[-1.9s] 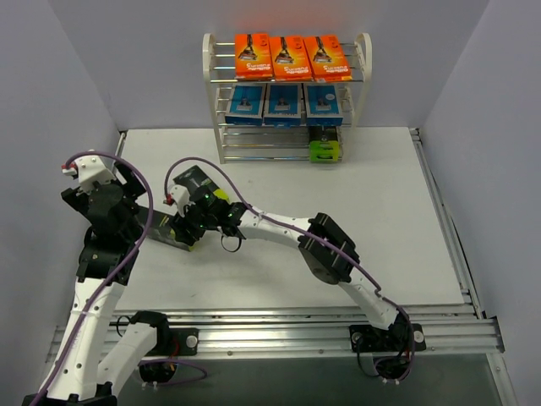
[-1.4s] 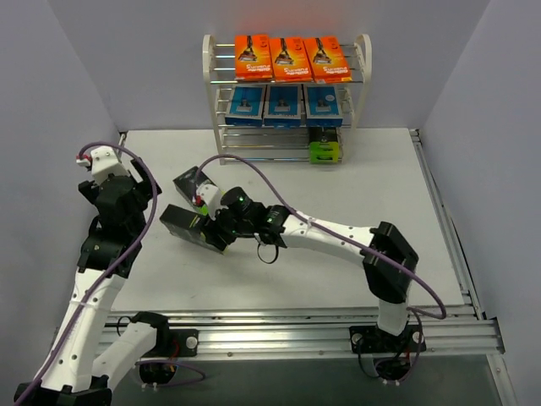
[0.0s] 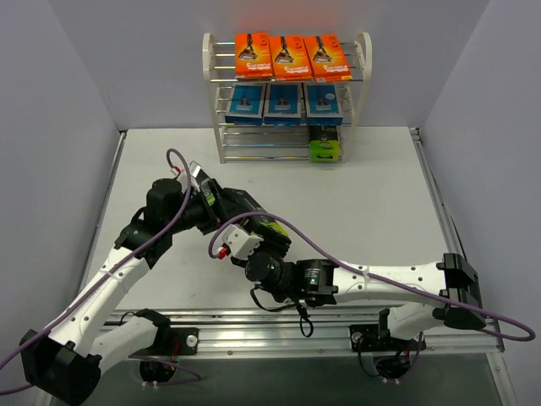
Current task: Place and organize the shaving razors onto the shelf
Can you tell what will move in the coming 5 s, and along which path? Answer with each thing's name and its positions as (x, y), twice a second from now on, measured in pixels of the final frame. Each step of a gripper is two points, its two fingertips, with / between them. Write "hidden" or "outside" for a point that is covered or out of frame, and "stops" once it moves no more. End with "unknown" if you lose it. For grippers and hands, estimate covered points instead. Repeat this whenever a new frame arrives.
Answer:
black and green razor box: (255, 218) (255, 225) (256, 230) (255, 232) (248, 231) (222, 223) (235, 218) (245, 222) (245, 224) (246, 227) (246, 235)
robot's left gripper: (231, 220)/(249, 210) (232, 222)/(251, 211) (233, 221)/(251, 207) (238, 223)/(251, 211) (232, 220)/(245, 209) (202, 212)/(215, 203) (219, 202)/(226, 198) (231, 202)/(234, 202) (234, 201)/(235, 204) (235, 204)/(236, 206) (229, 205)/(235, 205)
robot's right gripper: (255, 241)/(265, 229) (253, 249)/(263, 237) (251, 252)/(262, 240) (247, 254)/(256, 244) (243, 259)/(259, 242) (244, 263)/(268, 242) (260, 228)/(283, 215) (257, 227)/(269, 220) (255, 236)/(258, 233) (255, 240)/(256, 239) (254, 243)/(256, 244)

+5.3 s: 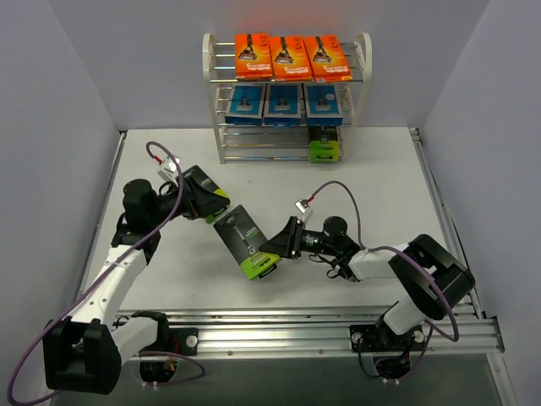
black and green razor box: (247, 242) (258, 225) (272, 201) (277, 196) (278, 200) (277, 204) (276, 207) (276, 206) (273, 214) stops
robot's left gripper: (216, 200)/(229, 199) (204, 205)/(220, 199) (243, 235)/(254, 230) (257, 232)/(264, 227) (263, 231)/(268, 225) (266, 235)/(271, 228) (267, 240)/(272, 234) (268, 245)/(274, 238) stops
robot's right gripper: (260, 248)/(263, 250) (269, 232)/(273, 234) (284, 209)/(288, 211) (286, 208)/(289, 210) (286, 211)/(290, 214) (285, 213)/(289, 217) (285, 215)/(288, 220) (285, 214)/(288, 218) (281, 222)/(284, 227) (282, 222)/(286, 226) (286, 221)/(290, 225)

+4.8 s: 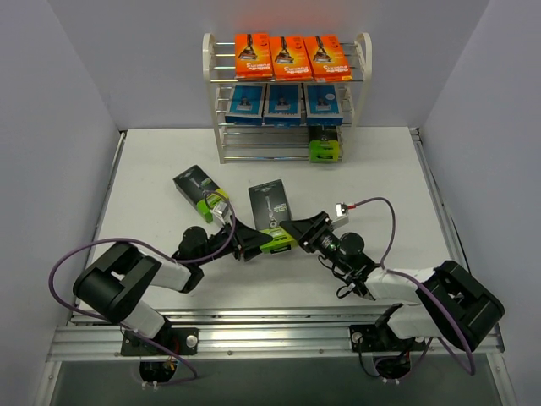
black and green razor box: (272, 217) (271, 211) (273, 207) (274, 196) (277, 184) (284, 165) (286, 157) (288, 153) (287, 152) (283, 156) (281, 160)
robot's left gripper: (270, 245)/(271, 237) (268, 241)/(269, 235) (259, 230)/(266, 223) (261, 221)/(269, 213) (266, 204)/(273, 196) (273, 183)/(281, 176) (275, 174)/(283, 167) (277, 171)/(285, 163) (276, 172)/(287, 163) (274, 176)/(288, 165) (271, 180)/(285, 169)
robot's right gripper: (283, 223)/(286, 227) (301, 209)/(305, 212) (318, 206)/(330, 209) (328, 211)/(345, 215) (328, 217)/(350, 220) (328, 217)/(351, 220) (330, 213)/(353, 217) stops

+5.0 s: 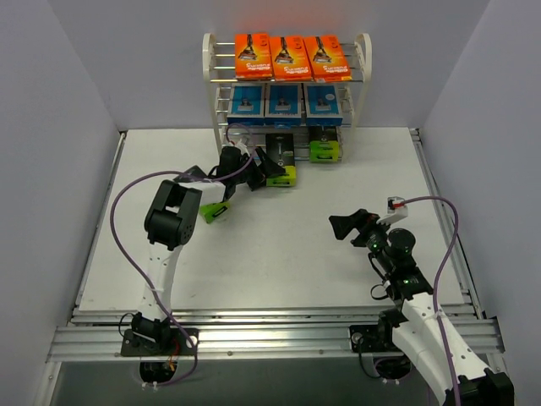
robot's left gripper: (271, 180)/(285, 169) (267, 183)/(283, 173) (266, 184)/(284, 176) (260, 181)/(281, 174) (255, 174)/(277, 171) (256, 181)/(279, 186) (258, 181)/(279, 188) (261, 179)/(279, 186) (263, 172)/(281, 180) (259, 164)/(277, 172) (260, 164)/(281, 173)

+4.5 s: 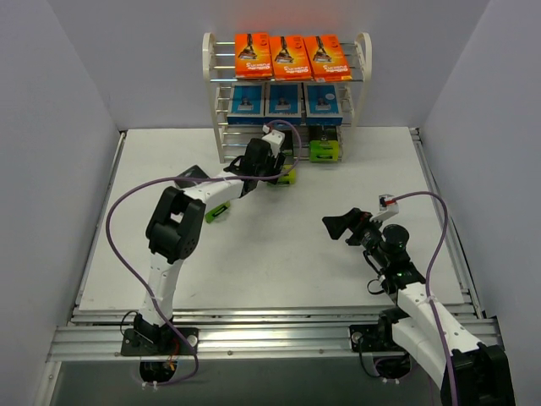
black and green razor box: (281, 157) (281, 158) (281, 159) (281, 160) (281, 159) (281, 153) (282, 146) (282, 145) (283, 144) (283, 151) (283, 158)
robot's left gripper: (259, 165)/(277, 172) (259, 164)/(280, 173) (264, 165)/(284, 176) (260, 172)/(280, 184) (257, 171)/(277, 183) (254, 166)/(277, 177) (257, 154)/(279, 164) (258, 147)/(282, 155) (257, 150)/(281, 157) (252, 150)/(277, 156) (235, 176)/(254, 165)

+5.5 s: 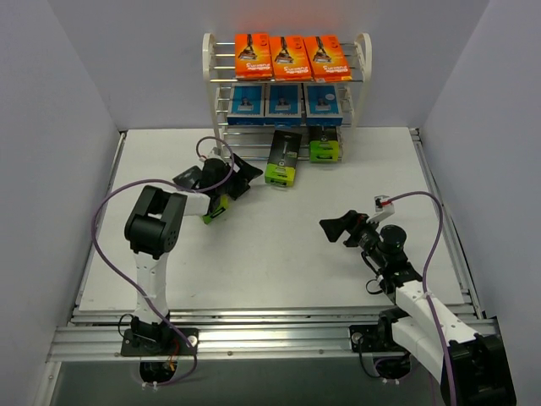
black and green razor box: (283, 158) (283, 158) (283, 159) (285, 160) (287, 160) (287, 158) (287, 160) (289, 160) (293, 160) (294, 158) (295, 156)
robot's left gripper: (249, 185)/(261, 171) (259, 184)/(263, 169) (263, 175)/(264, 168) (268, 177)/(270, 171) (268, 176)/(273, 171) (267, 169)/(273, 165) (270, 168)/(276, 165) (273, 161)/(279, 158) (277, 163)/(282, 160) (280, 160)/(287, 156) (276, 163)/(290, 155)
robot's right gripper: (322, 220)/(341, 221) (322, 220)/(341, 222) (322, 220)/(341, 221) (322, 221)/(341, 222) (319, 224)/(337, 225) (301, 218)/(315, 219) (296, 203)/(297, 203) (290, 192)/(291, 192) (289, 190)/(290, 190) (293, 184)/(294, 184) (293, 179)/(294, 179)

